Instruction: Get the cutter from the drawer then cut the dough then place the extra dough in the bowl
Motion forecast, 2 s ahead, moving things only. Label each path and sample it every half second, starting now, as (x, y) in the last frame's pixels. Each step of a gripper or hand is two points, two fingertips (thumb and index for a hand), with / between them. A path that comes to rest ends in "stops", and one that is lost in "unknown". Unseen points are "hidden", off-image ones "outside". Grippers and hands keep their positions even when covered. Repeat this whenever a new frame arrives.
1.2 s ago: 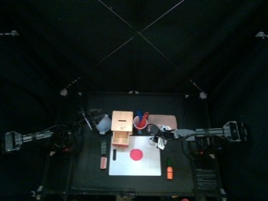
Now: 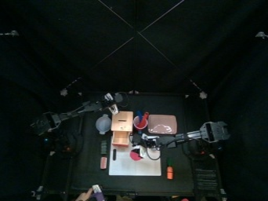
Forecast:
wooden drawer with red front: (121, 138) (121, 138) (121, 138) (121, 136) (122, 132)
left gripper: (117, 109)/(115, 107) (120, 110)/(120, 107) (122, 111)/(121, 108) stops
right gripper: (131, 151)/(132, 150) (124, 154)/(124, 153) (119, 153)/(119, 151) (118, 148)/(118, 146) (118, 142)/(119, 140)
hand on the left: (90, 199)/(92, 188) (91, 197)/(96, 186) (93, 196)/(100, 186) (94, 197)/(101, 187) (94, 197)/(101, 188)

